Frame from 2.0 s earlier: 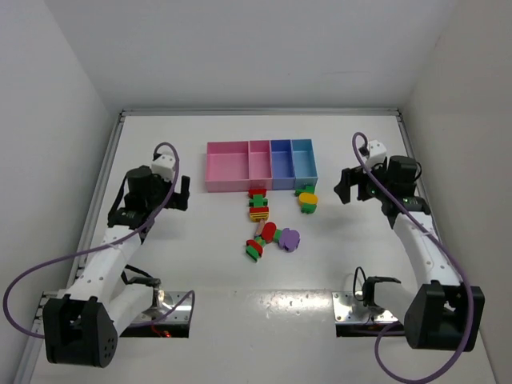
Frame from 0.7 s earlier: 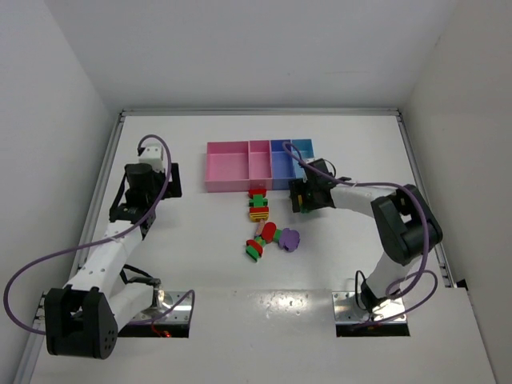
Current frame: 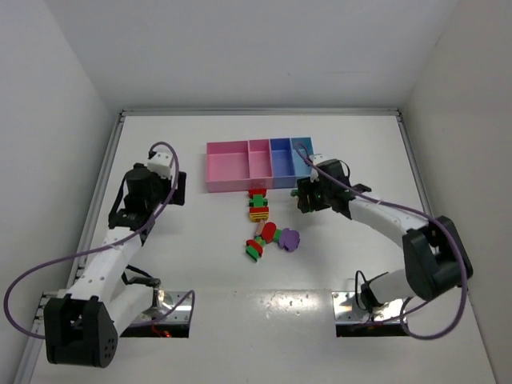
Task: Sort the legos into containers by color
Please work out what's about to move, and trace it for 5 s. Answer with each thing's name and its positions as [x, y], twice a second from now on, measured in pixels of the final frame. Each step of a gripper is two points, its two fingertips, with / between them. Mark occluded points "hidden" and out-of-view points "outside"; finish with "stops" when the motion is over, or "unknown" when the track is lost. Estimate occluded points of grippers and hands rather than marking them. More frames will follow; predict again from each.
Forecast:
yellow rounded brick: hidden [279, 214] [265, 224] [247, 218] [242, 218] [245, 218] [246, 218] [246, 216] [244, 214] stops
flat green plate: [300, 193] [275, 207] [258, 222] [239, 222] [234, 222] [239, 220] [240, 219] [238, 217] [236, 216] [234, 218] [234, 220]
small green square brick: hidden [274, 204] [257, 215] hidden hidden [236, 215] stops
robot's left gripper: [155, 180]/[183, 186] [205, 188]/[217, 204] [227, 204]/[231, 213] [237, 208]/[240, 216] [237, 208]/[240, 214] [239, 207]/[240, 212] [239, 209]/[240, 209] [230, 200]/[230, 200] [230, 204]/[232, 209] [232, 207]/[232, 209] [233, 210]/[233, 210]
robot's right gripper: [299, 206]/[315, 201] [281, 223]/[289, 207] [266, 235]/[270, 217] [245, 226]/[249, 207] [247, 231]/[250, 213] [250, 229]/[253, 211] [251, 231]/[255, 212] [257, 223]/[261, 208] [254, 222]/[258, 207] [249, 222]/[252, 206] [249, 224]/[252, 209]

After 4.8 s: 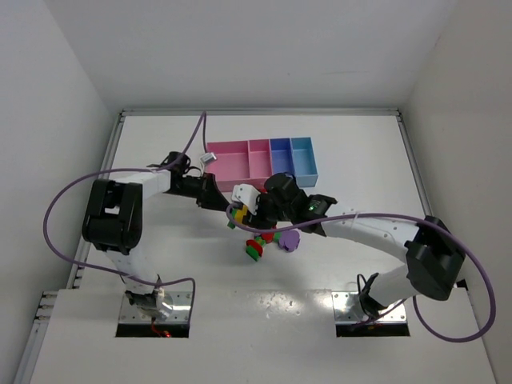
yellow rounded brick: [242, 215] [242, 215] [242, 215] [238, 216] [234, 219] [228, 219] [223, 212] [217, 192] [217, 179] [216, 177] [211, 177]
flat green plate: [234, 220] [235, 221] [235, 220] [231, 220] [226, 223] [219, 223] [213, 218] [207, 199] [208, 187] [208, 186] [204, 186]
small green square brick: [233, 213] [229, 216] [208, 231] [188, 243] stops
robot's left gripper: [233, 209]/[233, 210] [227, 209]/[227, 209] [225, 208]/[224, 209] [227, 212]/[225, 214] [229, 216]/[228, 216] [222, 210]/[221, 211] [217, 205]/[217, 207] [193, 180]/[195, 183] [206, 172]/[211, 175] [204, 170]/[210, 173] [200, 171]/[206, 174]
robot's right gripper: [249, 223]/[252, 208] [249, 223]/[252, 208] [249, 223]/[253, 207] [244, 223]/[247, 208] [239, 230]/[241, 214] [250, 226]/[254, 211] [263, 228]/[267, 214] [274, 215]/[283, 204] [273, 220]/[282, 210] [245, 185]/[254, 174] [224, 173]/[238, 161]

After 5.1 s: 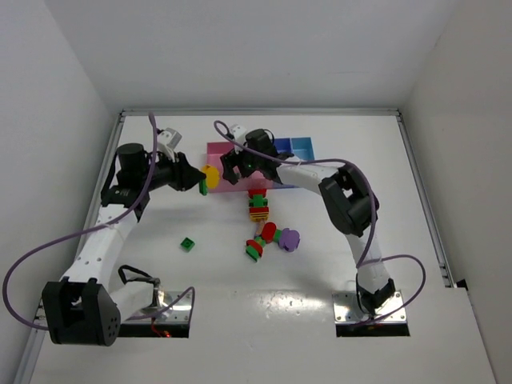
yellow rounded brick: [210, 177] [213, 183] [216, 190] [217, 192] [239, 184] [281, 162] [305, 153] [306, 167] [307, 167] hidden [307, 167]
flat green plate: [203, 186] [205, 192] [207, 198] [208, 200] [206, 197] [204, 193] [206, 188] [214, 179] [226, 164] [237, 163] [237, 163]
robot's left gripper: [199, 171]/[205, 174] [201, 177]/[204, 180] [207, 184]/[208, 187] [209, 185]/[210, 188] [208, 184]/[210, 187] [201, 178]/[204, 181] [203, 174]/[207, 176] [210, 168]/[215, 170] [217, 145]/[229, 148] [184, 140]/[204, 142] [98, 153]/[128, 147]
robot's right gripper: [225, 175]/[241, 162] [238, 180]/[246, 166] [230, 202]/[227, 189] [220, 202]/[218, 192] [221, 198]/[221, 195] [280, 166]/[282, 163] [302, 157]/[309, 154] [303, 160]/[316, 155] [292, 157]/[306, 147] [247, 205]/[257, 187] [199, 242]/[209, 222]

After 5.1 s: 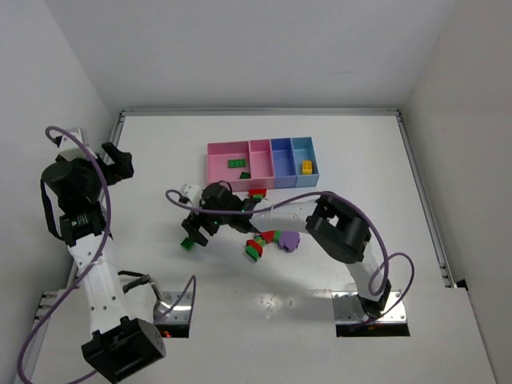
small green square brick: [187, 244] hidden hidden hidden hidden hidden [236, 174] stops
red curved brick: [254, 246] [254, 246] [254, 246] [254, 246] [254, 246] [254, 246] [254, 246] hidden hidden hidden [236, 233]
green sloped brick: [252, 254] [252, 254] [252, 254] [252, 254] [252, 254] [252, 254] [252, 254] [253, 253] [254, 252] [250, 252] [234, 238]
purple flower, green and red lego stack: [278, 236] [278, 236] [278, 236] [278, 236] [278, 236] [278, 236] [278, 236] [281, 236] [284, 236] [287, 236] [290, 236]
robot's left gripper: [100, 160]/[128, 153] [104, 178]/[127, 167] [104, 178]/[127, 167] [108, 178]/[130, 167] [141, 170]/[163, 168] [169, 170]/[190, 174] [205, 185]/[223, 199] [239, 222]/[252, 239] [260, 239]/[272, 257] [264, 239]/[269, 246] [242, 216]/[248, 222]
robot's right gripper: [191, 238]/[202, 218] [186, 259]/[197, 238] [180, 255]/[190, 236] [209, 247]/[214, 239] [224, 149]/[230, 143] [225, 169]/[233, 162] [248, 157]/[268, 142] [296, 175]/[320, 162] [308, 176]/[333, 165] [309, 177]/[334, 167] [297, 190]/[317, 179]

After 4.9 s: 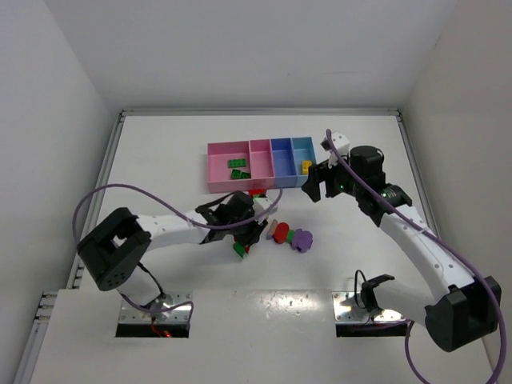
red curved brick: [242, 246] [216, 195] [215, 189] [214, 186] [212, 185] [205, 184] [197, 181] [193, 179] [193, 177] [196, 177] [198, 178]
green sloped brick: [239, 250] [217, 200] [217, 195] [216, 192] [215, 190] [215, 215] [230, 178] hidden [223, 178] hidden hidden
green printed brick: hidden hidden hidden hidden hidden [202, 176] [196, 173] [192, 172] [192, 170] [195, 170] hidden
robot's left gripper: [252, 232]/[258, 239] [219, 180]/[226, 181] [216, 175]/[224, 174] [213, 173]/[221, 171] [209, 172]/[216, 169] [200, 172]/[207, 169] [191, 168]/[198, 165] [186, 166]/[193, 163] [185, 164]/[193, 161] [190, 164]/[196, 161] [193, 165]/[199, 162]
robot's right gripper: [302, 186]/[323, 175] [270, 202]/[284, 195] [229, 211]/[244, 202] [214, 198]/[231, 193] [214, 195]/[220, 194] [214, 218]/[219, 215] [241, 191]/[247, 186] [225, 175]/[231, 170] [220, 187]/[233, 175] [206, 198]/[217, 186] [197, 186]/[209, 176]

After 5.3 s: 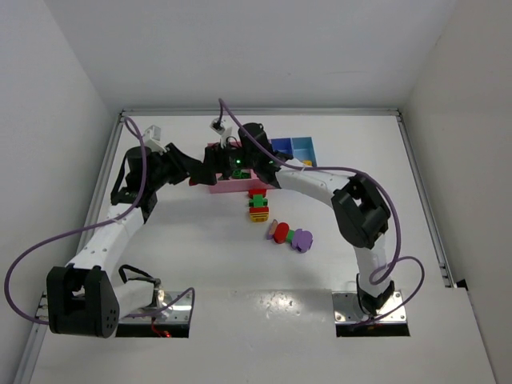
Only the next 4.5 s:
red curved brick: [198, 178] [207, 184] [231, 181] [256, 158] [263, 160] [265, 167] stops
green printed brick: hidden [195, 170] [204, 166] [228, 162] [235, 171] stops
robot's left gripper: [194, 165]/[200, 162] [193, 165]/[199, 162] [200, 159]/[207, 156] [222, 158]/[236, 156] [215, 153]/[239, 151] [208, 151]/[233, 158] [220, 167]/[238, 183] [220, 171]/[239, 187] [221, 171]/[239, 186] [221, 179]/[239, 193]
robot's right gripper: [192, 180]/[204, 171] [199, 185]/[204, 182] [233, 174]/[239, 169] [256, 154]/[263, 151] [259, 158]/[266, 155] [261, 166]/[276, 157] [298, 228]/[303, 205] [304, 250]/[309, 225] [301, 254]/[304, 229] [301, 250]/[303, 234]

